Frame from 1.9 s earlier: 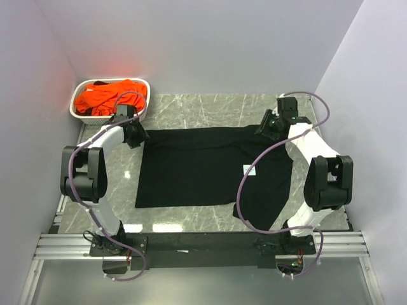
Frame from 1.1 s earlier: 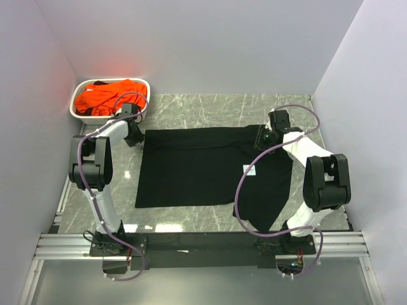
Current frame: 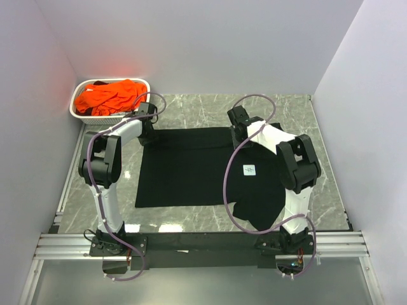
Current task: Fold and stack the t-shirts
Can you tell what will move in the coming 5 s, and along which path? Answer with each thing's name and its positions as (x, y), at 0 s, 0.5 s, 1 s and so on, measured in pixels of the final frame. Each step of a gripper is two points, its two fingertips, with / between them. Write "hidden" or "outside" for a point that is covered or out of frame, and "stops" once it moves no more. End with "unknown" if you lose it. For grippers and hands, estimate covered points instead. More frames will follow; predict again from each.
robot's left gripper: (148, 144)/(152, 143) (146, 144)/(150, 143) (143, 146)/(148, 144) (138, 144)/(149, 141) (144, 139)/(154, 135) (142, 141)/(151, 136) (142, 141)/(151, 136) (140, 142)/(154, 135) (133, 142)/(150, 132) (125, 161)/(143, 153) (126, 161)/(144, 153)
robot's right gripper: (239, 149)/(244, 148) (246, 150)/(246, 150) (241, 153)/(247, 151) (280, 123)/(287, 128) (273, 127)/(278, 132) (273, 127)/(273, 127) (278, 127)/(278, 127) (282, 122)/(286, 127) (250, 138)/(256, 139) (236, 154)/(241, 154) (240, 157)/(244, 157)

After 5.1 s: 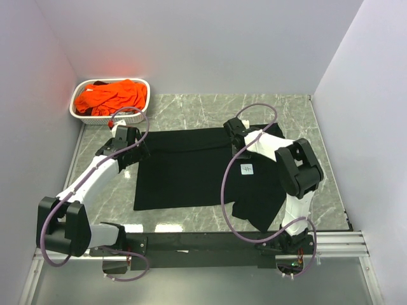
robot's right gripper: (241, 158)/(244, 158) (242, 156)/(242, 156) (235, 149)/(235, 149) (243, 154)/(248, 155) (268, 160)/(271, 163) (267, 159)/(270, 162) (268, 161)/(268, 161) (268, 161)/(268, 161) (268, 166)/(270, 169) (245, 151)/(249, 152) (226, 152)/(230, 152)

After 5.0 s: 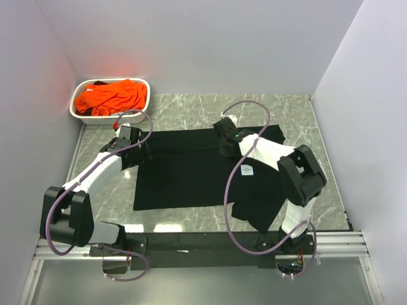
robot's left gripper: (129, 165)/(147, 158) (129, 165)/(147, 158) (129, 165)/(147, 158) (129, 165)/(147, 158) (129, 165)/(147, 158) (132, 153)/(149, 146) (139, 146)/(155, 140) (139, 147)/(154, 141) (139, 143)/(154, 137) (141, 142)/(156, 136) (141, 141)/(156, 133)
robot's right gripper: (226, 152)/(230, 152) (230, 154)/(234, 154) (231, 155)/(233, 155) (233, 154)/(233, 154) (232, 156)/(232, 156) (245, 137)/(252, 137) (275, 126)/(280, 130) (273, 126)/(275, 129) (281, 127)/(281, 127) (286, 124)/(289, 128) (276, 122)/(278, 125)

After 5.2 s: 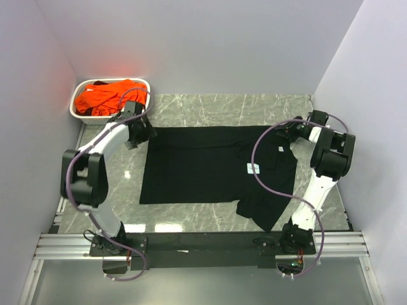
robot's left gripper: (137, 146)/(153, 138) (132, 175)/(150, 167) (136, 195)/(152, 187) (137, 200)/(149, 194) (137, 202)/(149, 197) (147, 199)/(147, 199) (148, 199)/(148, 199) (149, 197)/(149, 197) (149, 197)/(149, 197) (146, 196)/(146, 196) (142, 187)/(142, 187)
robot's right gripper: (276, 129)/(277, 133) (279, 128)/(283, 133) (253, 164)/(262, 167) (260, 177)/(269, 180) (260, 178)/(270, 180) (263, 180)/(273, 183) (284, 185)/(291, 190) (291, 188)/(296, 193) (290, 189)/(292, 191) (292, 191)/(292, 191) (293, 179)/(293, 179)

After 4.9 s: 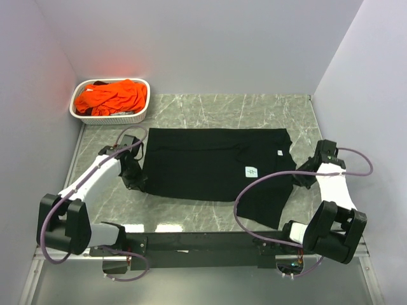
black t-shirt: (223, 168) (223, 159) (223, 155) (223, 154) (223, 154) (221, 153) (220, 152) stops
robot's left gripper: (142, 189)/(142, 189) (144, 173)/(144, 173) (145, 162)/(145, 162) (146, 158)/(146, 158) (134, 154)/(148, 148) (121, 165)/(139, 155) (115, 171)/(133, 161) (115, 169)/(132, 160) (115, 170)/(133, 160) (122, 171)/(140, 162) (135, 172)/(151, 161)
robot's right gripper: (293, 182)/(293, 182) (292, 165)/(292, 165) (288, 161)/(288, 161) (288, 162)/(288, 162) (284, 150)/(289, 154) (250, 174)/(259, 176) (246, 186)/(251, 187) (257, 167)/(257, 167) (263, 139)/(263, 139) (262, 133)/(272, 135) (290, 164)/(297, 172)

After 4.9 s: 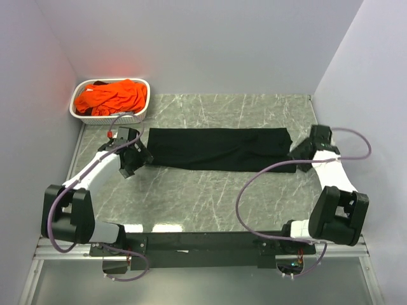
black t-shirt: (219, 149) (219, 149) (219, 149) (219, 149) (219, 151) (217, 153) (217, 156) stops
robot's left gripper: (134, 173)/(150, 161) (140, 171)/(153, 160) (141, 169)/(154, 158) (142, 166)/(153, 155) (143, 164)/(152, 155) (142, 166)/(142, 165) (142, 178)/(142, 177) (131, 184)/(137, 173) (142, 162)/(147, 156) (147, 166)/(151, 162) (126, 167)/(138, 156)
robot's right gripper: (289, 159)/(297, 166) (288, 166)/(293, 175) (286, 166)/(290, 174) (286, 165)/(290, 174) (286, 166)/(289, 173) (288, 173)/(288, 173) (290, 176)/(290, 176) (291, 175)/(293, 181) (275, 159)/(278, 164) (283, 169)/(286, 174) (279, 154)/(283, 158)

